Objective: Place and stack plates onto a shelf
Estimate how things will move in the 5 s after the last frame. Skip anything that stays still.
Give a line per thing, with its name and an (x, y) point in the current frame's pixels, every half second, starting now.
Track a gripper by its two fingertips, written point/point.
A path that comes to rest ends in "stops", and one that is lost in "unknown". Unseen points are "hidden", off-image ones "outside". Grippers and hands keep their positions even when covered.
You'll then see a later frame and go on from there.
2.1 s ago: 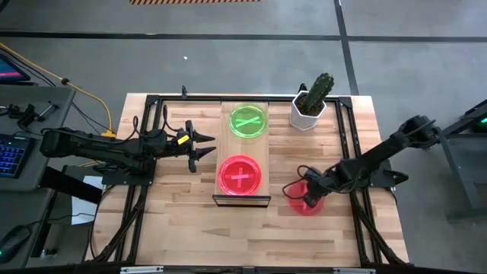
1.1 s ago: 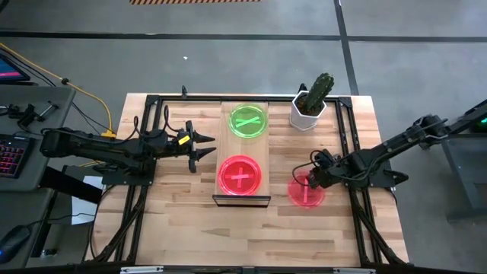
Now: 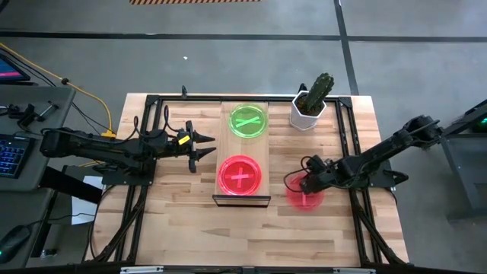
translucent pink plate: (304, 191) (304, 192) (304, 193) (302, 196) (301, 199) (299, 201) (302, 200) (296, 178) (287, 150) (259, 159) (249, 161)
robot's right gripper: (303, 178)/(308, 174) (305, 179)/(311, 174) (314, 189)/(320, 185) (312, 194)/(318, 191) (315, 192)/(316, 191) (311, 189)/(311, 189) (314, 186)/(314, 186) (317, 168)/(317, 168) (306, 139)/(306, 139) (274, 144)/(274, 144) (262, 145)/(262, 145)

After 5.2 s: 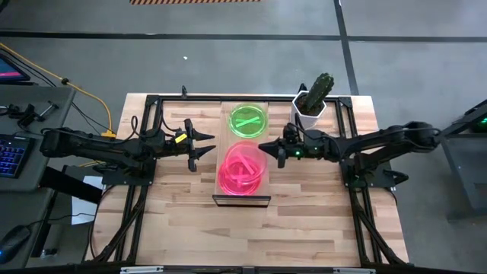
translucent pink plate: (245, 162) (240, 167) (240, 170) (240, 172) (240, 174) stops
robot's left gripper: (215, 138)/(216, 146) (215, 138)/(216, 146) (215, 138)/(216, 146) (215, 138)/(216, 146) (215, 138)/(216, 146) (215, 139)/(216, 147) (213, 143)/(213, 151) (202, 164)/(202, 164) (197, 159)/(197, 159) stops
robot's right gripper: (259, 146)/(259, 146) (254, 151)/(254, 151) (252, 153)/(252, 153) (252, 155)/(252, 155) (253, 157)/(254, 151) (275, 142)/(278, 134) (285, 142)/(287, 137) (287, 141)/(287, 140) (287, 141)/(287, 141) (293, 144)/(293, 144) (299, 147)/(299, 147)

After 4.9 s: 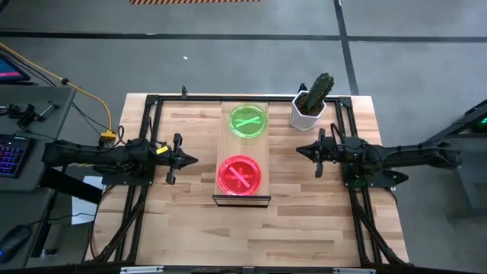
robot's right gripper: (296, 150)/(296, 149) (302, 152)/(302, 152) (301, 158)/(301, 158) (301, 159)/(301, 159) (307, 153)/(307, 153) stops

